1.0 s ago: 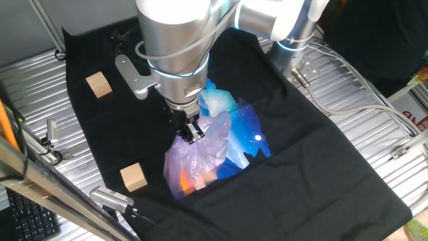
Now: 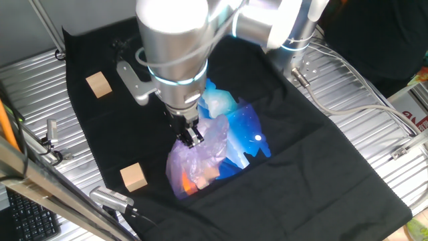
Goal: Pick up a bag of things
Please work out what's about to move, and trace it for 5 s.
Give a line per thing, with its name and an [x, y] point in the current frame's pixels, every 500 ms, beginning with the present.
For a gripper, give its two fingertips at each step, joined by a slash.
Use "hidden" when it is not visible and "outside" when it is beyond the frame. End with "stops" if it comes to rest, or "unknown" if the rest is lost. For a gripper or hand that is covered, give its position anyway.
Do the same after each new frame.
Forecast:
purple plastic bag of things: [197, 157] [195, 161] [194, 165] [194, 166] [194, 166] [192, 165] [191, 164] [191, 162] [192, 158] stops
gripper: [185, 143]/[185, 143] [183, 152]/[183, 152] [186, 158]/[186, 158] [187, 159]/[187, 159] [187, 159]/[187, 159] [191, 164]/[184, 155] [195, 168]/[178, 147] [188, 159]/[167, 134] [180, 149]/[159, 125] [181, 140]/[162, 119] [181, 140]/[165, 122]

